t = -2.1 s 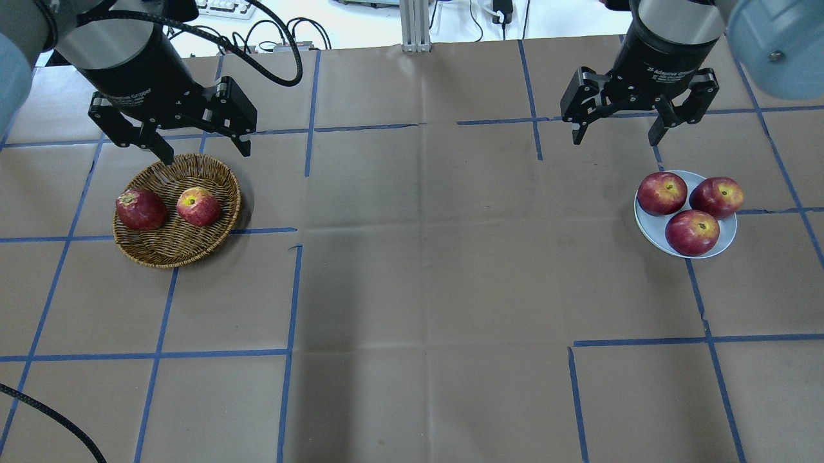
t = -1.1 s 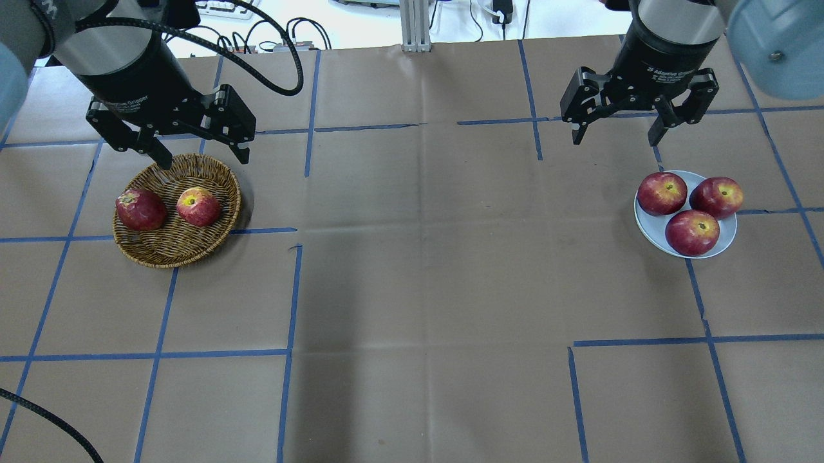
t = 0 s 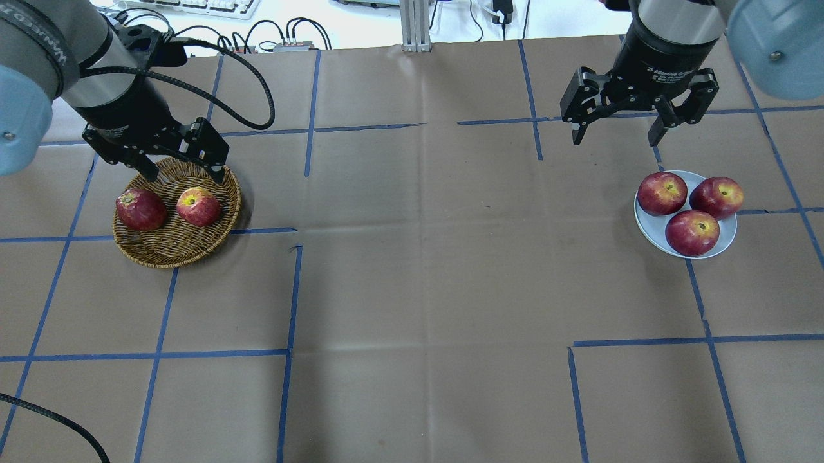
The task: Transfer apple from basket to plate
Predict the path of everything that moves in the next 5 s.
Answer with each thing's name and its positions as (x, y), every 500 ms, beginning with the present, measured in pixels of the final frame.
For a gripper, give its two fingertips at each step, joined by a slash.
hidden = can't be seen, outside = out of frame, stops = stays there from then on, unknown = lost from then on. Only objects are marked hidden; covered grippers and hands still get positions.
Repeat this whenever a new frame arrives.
red-yellow apple: (198, 206) (198, 206) (198, 206) (198, 206) (198, 206) (198, 206) (195, 208) (188, 202) (222, 192) (297, 186) (368, 193)
robot's left gripper: (159, 177)/(219, 178) (150, 176)/(202, 179) (157, 184)/(203, 188) (170, 189)/(212, 194) (179, 195)/(219, 201) (184, 204)/(223, 209) (188, 207)/(221, 210) (181, 206)/(206, 207) (200, 193)/(226, 191) (291, 188)/(317, 183) (371, 193)/(396, 188)

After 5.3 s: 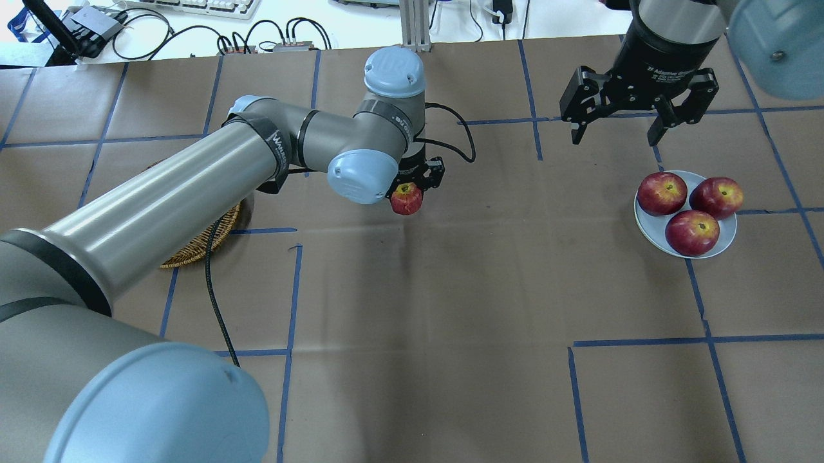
red-yellow apple: (406, 197) (416, 208) (420, 214) (423, 216) (424, 216) (424, 216) (424, 216) (424, 216) (424, 216) (424, 216) (429, 206)
robot's left gripper: (392, 199)/(417, 194) (403, 211)/(427, 206) (407, 217)/(431, 213) (409, 219)/(434, 215) (399, 209)/(442, 201) (330, 167)/(383, 161) (218, 155)/(283, 154) (194, 174)/(262, 173) (195, 186)/(261, 186) stops
robot's right gripper: (578, 137)/(648, 139) (579, 139)/(649, 141) (578, 140)/(648, 142) (578, 145)/(648, 147) (582, 147)/(652, 149) (576, 150)/(646, 152) (501, 155)/(564, 158) (413, 171)/(466, 176) (397, 193)/(444, 194) (404, 214)/(448, 214) (406, 211)/(444, 211)

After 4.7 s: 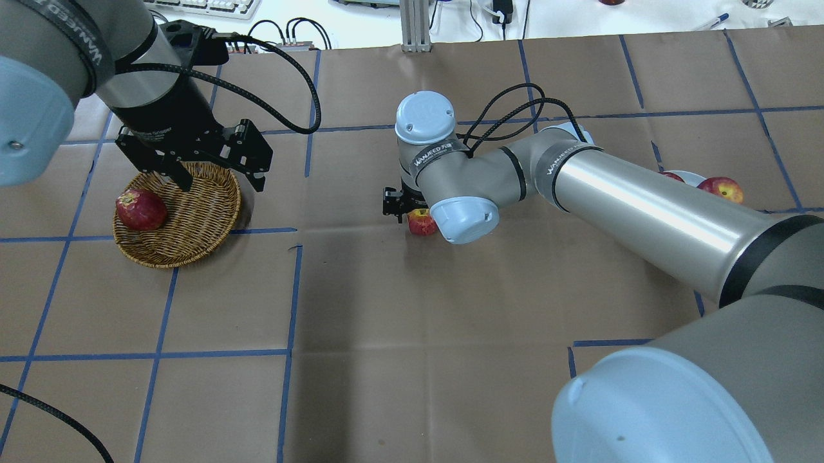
red-yellow apple: (424, 216) (433, 198) (443, 180) (551, 148) (684, 158) (714, 180) (715, 188) (713, 191) (715, 194) (707, 192) (707, 192)
robot's right gripper: (404, 216)/(448, 215) (409, 206)/(437, 206) (422, 180)/(448, 181) (534, 147)/(563, 144) (672, 156)/(699, 149) (701, 182)/(726, 173) (697, 190)/(721, 182) (696, 189)/(720, 180) (697, 194)/(723, 184) (711, 173)/(758, 154) (688, 130)/(742, 113)

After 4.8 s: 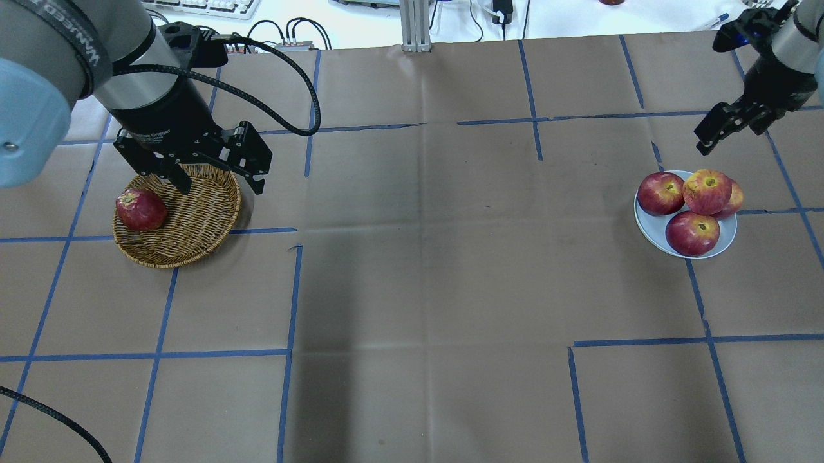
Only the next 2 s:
robot's right gripper: (703, 145)/(754, 126) (632, 120)/(692, 107) (593, 140)/(660, 135) (588, 146)/(658, 146) (582, 148)/(651, 147)

